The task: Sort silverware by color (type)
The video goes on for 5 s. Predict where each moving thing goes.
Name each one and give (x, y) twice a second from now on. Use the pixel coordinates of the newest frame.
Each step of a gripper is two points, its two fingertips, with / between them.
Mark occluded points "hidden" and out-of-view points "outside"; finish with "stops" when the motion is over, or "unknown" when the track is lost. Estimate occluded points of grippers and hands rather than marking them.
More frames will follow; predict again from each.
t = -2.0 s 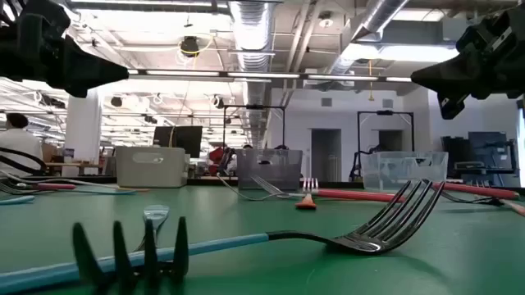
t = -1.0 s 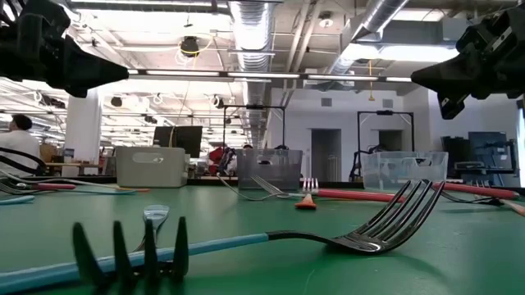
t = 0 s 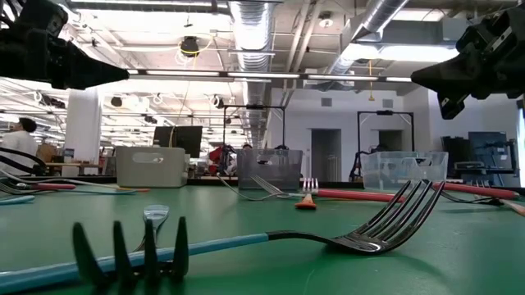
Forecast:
red-handled fork: (468, 189) (468, 189) (468, 189) (469, 190) (471, 191) (474, 193) (402, 132) (382, 120) (389, 162) (395, 180) (395, 180)
robot's left gripper: (128, 77)/(127, 76) (126, 49)/(123, 46) (130, 55)/(130, 53) (129, 40)/(127, 39) (134, 58)/(132, 57) (133, 69)/(132, 67) (134, 64)/(133, 61) (134, 77)/(133, 74) (135, 88)/(134, 85) (134, 89)/(133, 86) (132, 87)/(130, 83)
robot's right gripper: (414, 79)/(412, 82) (413, 66)/(411, 70) (406, 63)/(405, 67) (409, 132)/(408, 141) (466, 177)/(454, 175) (496, 218)/(480, 212) (369, 120)/(370, 119) (368, 112)/(370, 112) (374, 139)/(386, 137) (419, 128)/(429, 132) (476, 166)/(484, 165)

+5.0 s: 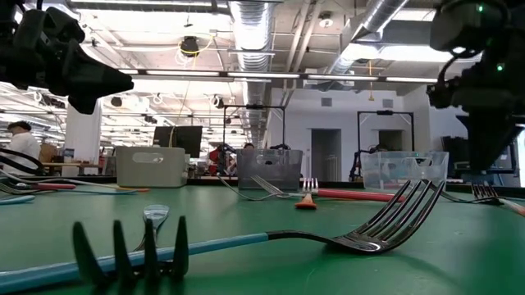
orange-handled fork: (504, 201) (500, 196) (485, 179) (409, 140) (315, 114) (281, 129) (272, 161) (267, 178) stops
blue-handled fork: (495, 199) (495, 196) (494, 184) (509, 196) (515, 203) (515, 203) (515, 203) (515, 203) (515, 203) (514, 203) (470, 185)
robot's left gripper: (132, 87)/(130, 83) (132, 87)/(131, 84) (132, 88)/(131, 84) (133, 89)/(132, 85) (134, 92)/(133, 89) (134, 113)/(134, 112) (133, 119)/(134, 118) (133, 122)/(134, 120) (132, 129)/(133, 127) (132, 129)/(133, 127) (146, 92)/(146, 86)
robot's right gripper: (477, 168)/(485, 168) (489, 191)/(496, 191) (457, 174)/(457, 174) (398, 93)/(398, 93) (313, 54)/(313, 55) (283, 113)/(284, 113) (284, 95)/(294, 97) (385, 112)/(386, 114) outside/(515, 166) outside (393, 154)/(393, 154)

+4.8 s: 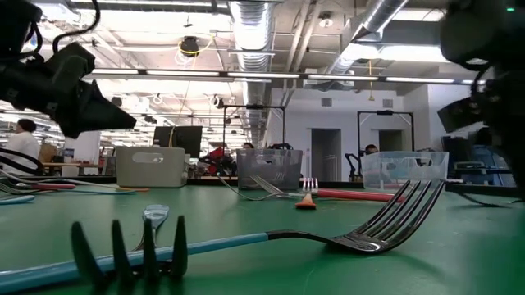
blue-handled fork: (512, 202) (422, 164) (332, 126) (242, 88) (212, 102) (164, 115) hidden hidden hidden hidden hidden
orange-handled fork: (308, 197) (308, 197) (308, 197) (308, 197) (308, 197) (308, 197) (308, 197) (308, 197) (308, 197) (313, 196) (317, 183)
red-handled fork: (330, 193) (330, 193) (330, 193) (330, 193) (330, 193) (330, 193) (330, 193) (330, 193) (330, 193) (333, 193) (335, 179)
robot's left gripper: (134, 125)/(135, 123) (162, 85)/(163, 73) (221, 52)/(227, 41) (230, 40)/(233, 34) (205, 63)/(205, 63) (165, 77)/(165, 77) (157, 129)/(161, 130) (170, 101)/(179, 98) (189, 78)/(195, 73) (199, 85)/(204, 80) (220, 112)/(225, 108)
robot's right gripper: outside/(523, 206) (296, 78)/(297, 78) (245, 78)/(246, 79) (234, 68)/(235, 70) (239, 84)/(243, 88) (240, 85)/(244, 88) (275, 136)/(279, 137) (300, 163)/(312, 165) (313, 183)/(324, 185) (306, 182)/(311, 184) (304, 171)/(304, 171)

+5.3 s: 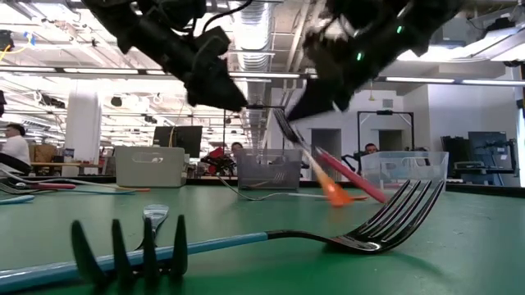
orange-handled fork: (314, 165) (282, 133) (276, 125) (265, 120) (257, 114) (250, 118) (253, 122) (260, 119) (267, 168) (267, 174) (267, 175)
red-handled fork: (331, 161) (299, 194) stops
translucent gray bin: (269, 169) (269, 169) (269, 169) (269, 169) (265, 160) (266, 155) (270, 162) (269, 168) stops
robot's left gripper: (245, 109)/(250, 103) (271, 107)/(274, 100) (267, 114)/(270, 106) (276, 95)/(277, 90) (266, 103)/(266, 103) (267, 106)/(267, 106) (273, 105)/(273, 105) (283, 95)/(283, 95) (273, 125)/(280, 119) (255, 97)/(263, 93) (251, 93)/(258, 91)
robot's right gripper: (287, 118)/(287, 118) (276, 71)/(276, 71) (283, 66)/(283, 66) (276, 58)/(276, 58) (283, 59)/(289, 62) (287, 77)/(296, 80) (291, 84)/(300, 86) (293, 86)/(301, 88) (306, 119)/(313, 120) (286, 176)/(290, 175) (295, 205)/(297, 201)

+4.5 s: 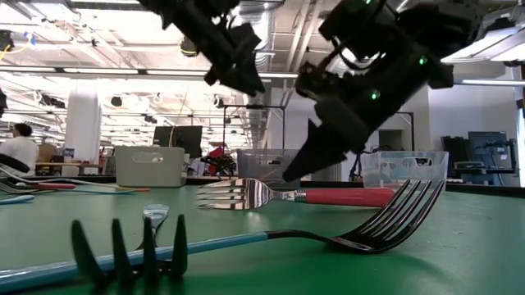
orange-handled fork: hidden hidden hidden (284, 105) (286, 103) (281, 110) (271, 121) (262, 126) (262, 156) (267, 168) (269, 175)
robot's left gripper: (256, 93)/(264, 90) (249, 96)/(257, 94) (231, 101)/(237, 91) (251, 100)/(256, 89) (252, 92)/(257, 79) (253, 81)/(253, 81) (261, 85)/(261, 85) (261, 105)/(261, 105) (260, 122)/(265, 122) (252, 55)/(256, 49) (228, 49)/(227, 37)
robot's right gripper: (286, 179)/(290, 178) (296, 204)/(297, 202) (276, 144)/(277, 144) (265, 92)/(265, 92) (272, 92)/(273, 91) (271, 93)/(275, 92) (272, 99)/(286, 99) (285, 86)/(301, 87) (299, 114)/(305, 124) (311, 142)/(315, 150) (311, 209)/(311, 209)

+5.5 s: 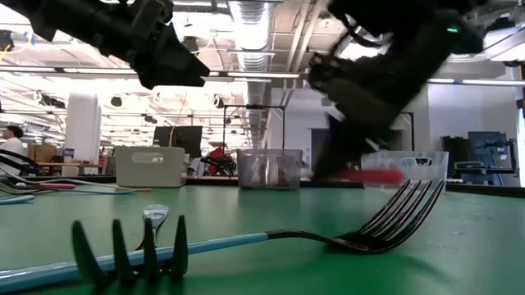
red-handled fork: (325, 175) (384, 116) (404, 142) (403, 162) (404, 180) stops
blue-handled fork: (234, 241) (234, 241) (234, 241) (234, 241) (234, 241) (234, 241) (234, 241) (228, 219) (213, 165) (203, 121) (210, 119)
blue-handled fork: (143, 247) (143, 247) (143, 247) (143, 247) (143, 247) (143, 247) (143, 247) (164, 251) (217, 262) (259, 270) (259, 270)
robot's left gripper: (205, 82)/(209, 73) (196, 83)/(203, 75) (199, 97)/(206, 92) (198, 100)/(205, 95) (199, 107)/(195, 101) (204, 101)/(204, 91) (206, 97)/(205, 88) (205, 100)/(204, 91) (216, 95)/(205, 74) (244, 114)/(238, 90) (239, 142)/(238, 136)
robot's right gripper: (317, 177)/(318, 176) (372, 118)/(375, 118) (395, 144)/(397, 142) (385, 152)/(397, 149) (357, 124)/(366, 129) (377, 87)/(383, 121) (420, 146)/(432, 196) (409, 220)/(413, 232) (313, 100)/(313, 101) (292, 115)/(292, 115) (289, 106)/(289, 106)

